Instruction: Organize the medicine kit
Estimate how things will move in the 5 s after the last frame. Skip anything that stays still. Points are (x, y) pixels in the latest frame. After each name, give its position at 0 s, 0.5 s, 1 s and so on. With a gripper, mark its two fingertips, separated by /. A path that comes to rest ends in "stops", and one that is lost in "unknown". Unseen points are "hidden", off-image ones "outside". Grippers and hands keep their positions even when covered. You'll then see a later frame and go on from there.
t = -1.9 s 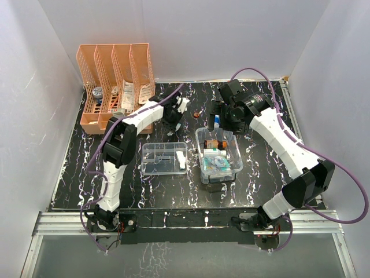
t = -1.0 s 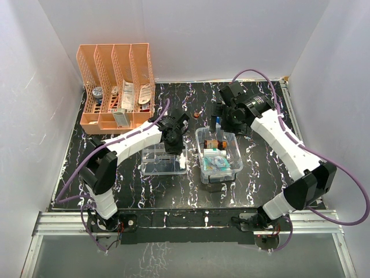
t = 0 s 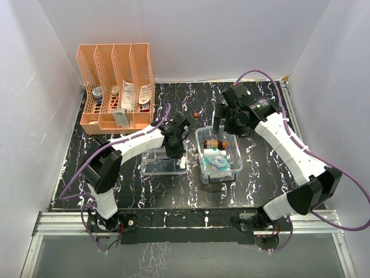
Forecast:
robot's left gripper: (180, 158)/(180, 158) (179, 158)/(183, 157) (178, 117)/(187, 118) (186, 109)/(195, 112) (188, 102)/(198, 107) (190, 108)/(199, 112) (196, 112)/(205, 117) (195, 111)/(204, 116) (194, 110)/(203, 115) (193, 109)/(202, 114) (192, 107)/(201, 112)
robot's right gripper: (217, 133)/(238, 136) (217, 133)/(238, 136) (215, 130)/(237, 132) (212, 116)/(234, 118) (213, 113)/(236, 117) (212, 114)/(234, 118) stops

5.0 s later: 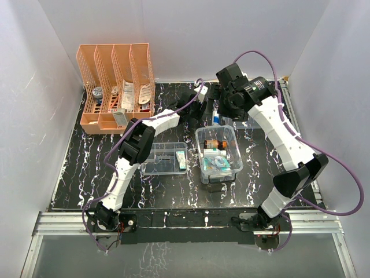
robot's left gripper: (192, 107)/(201, 112) (191, 108)/(198, 111) (190, 108)/(197, 112) (193, 110)/(196, 111) (192, 111)/(195, 113) (189, 109)/(191, 111) (178, 118)/(181, 119) (173, 129)/(176, 130) (176, 137)/(179, 138) (179, 142)/(182, 143) (179, 143)/(181, 145)

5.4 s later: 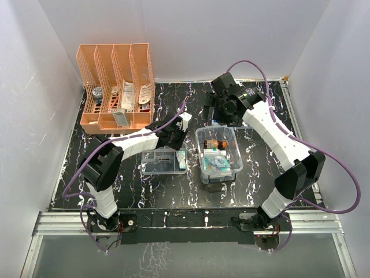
white bottle with blue label: (216, 118) (216, 118) (216, 118) (216, 118) (216, 118) (216, 118) hidden hidden (195, 98) (174, 126) (155, 153)
robot's left gripper: (178, 144)/(181, 145) (177, 143)/(181, 145) (177, 135)/(184, 138) (185, 97)/(196, 101) (198, 106)/(208, 108) (207, 113)/(217, 115) (214, 116)/(222, 118) (215, 119)/(216, 119) (196, 104)/(198, 105) (161, 121)/(161, 123) (155, 154)/(155, 156)
robot's right gripper: (206, 121)/(227, 125) (207, 122)/(228, 126) (206, 122)/(227, 125) (207, 119)/(229, 123) (210, 118)/(232, 122) (211, 118)/(232, 122) (217, 119)/(239, 124) (219, 120)/(241, 126) (219, 118)/(241, 124) (215, 115)/(237, 120) (215, 115)/(236, 120)

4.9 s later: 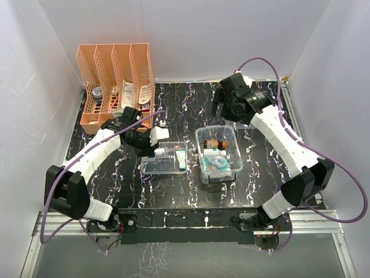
white bottle with blue label: (155, 152) (159, 157) (159, 161) stops
robot's left gripper: (155, 152)/(155, 154) (160, 156)/(160, 158) (158, 161)/(158, 163) (158, 159)/(158, 166) (157, 142)/(161, 152) (153, 131)/(163, 135) (153, 149)/(161, 149) (154, 156)/(160, 155) (155, 155)/(161, 154) (156, 155)/(159, 155) (156, 154)/(156, 154)
robot's right gripper: (215, 115)/(236, 120) (217, 114)/(239, 120) (220, 114)/(241, 120) (220, 114)/(241, 120) (219, 116)/(241, 121) (220, 119)/(241, 125) (221, 121)/(243, 127) (222, 122)/(244, 129) (223, 123)/(244, 129) stops

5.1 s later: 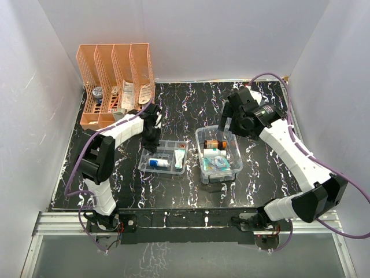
small teal and white packet: (180, 158) (179, 156) (176, 157) (174, 160) (171, 160) (169, 160) (167, 161) (166, 159) (170, 150) (177, 132) (196, 122)
small round red tin: (182, 146) (183, 143) (181, 143) (179, 146) (175, 145) (174, 146) (172, 146) (170, 144) (174, 134) (182, 116) (199, 104)
white bottle with blue label: (158, 163) (156, 159) (152, 159) (149, 163) (145, 163) (143, 163) (141, 164) (140, 163) (143, 153) (150, 136) (170, 129)
clear divided tray: (164, 157) (163, 154) (160, 153) (157, 157) (154, 156) (152, 157) (150, 157) (149, 156) (153, 145) (161, 127) (179, 117)
clear medicine box with red cross: (219, 155) (219, 155) (218, 154) (213, 148) (210, 148) (204, 151) (199, 154) (195, 156) stops
robot's left gripper: (156, 153)/(156, 153) (157, 145)/(157, 145) (154, 145)/(154, 145) (150, 149)/(150, 149) (147, 149)/(147, 149) (145, 149)/(145, 149) (143, 150)/(143, 150) (142, 149)/(142, 149) (142, 142)/(142, 142) (153, 121)/(153, 121) (171, 113)/(171, 113)
robot's right gripper: (224, 129)/(245, 135) (226, 139)/(247, 141) (233, 142)/(234, 142) (227, 134)/(228, 134) (218, 130)/(219, 130) (205, 127)/(206, 127) (189, 135)/(189, 135) (187, 140)/(188, 136) (187, 120)/(193, 102) (206, 94)/(223, 81) (218, 103)/(237, 92)

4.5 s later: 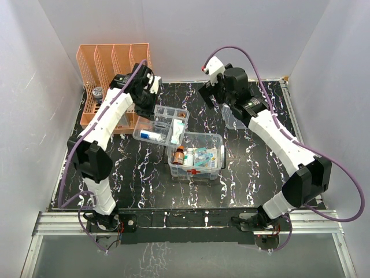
small teal and white packet: (177, 131) (197, 121) (212, 132) (215, 148) (215, 152) (213, 154) stops
small round red tin: (182, 115) (199, 104) (213, 115) (216, 131) (215, 134) (213, 137) (212, 139) stops
white bottle with blue label: (150, 136) (171, 129) (185, 139) (188, 153) (188, 156) (187, 159) stops
clear divided tray: (161, 126) (180, 116) (195, 128) (197, 143) (197, 146) (195, 149) stops
robot's left gripper: (154, 120)/(154, 120) (172, 113)/(172, 113) (186, 125)/(186, 125) (190, 138)/(190, 138) (187, 140)/(187, 140) (185, 143)/(185, 143) (185, 144)/(186, 144) (182, 144)/(188, 145) (183, 123)/(192, 126) (166, 112)/(176, 113) (167, 115)/(177, 116)
robot's right gripper: (206, 95)/(224, 82) (219, 103)/(239, 93) (249, 107)/(271, 107) (244, 117)/(265, 117) (245, 124)/(266, 125) (245, 125)/(266, 126) (246, 127)/(267, 128) (245, 127)/(266, 128) (239, 109)/(255, 110) (233, 115)/(242, 116) (248, 116)/(256, 122)

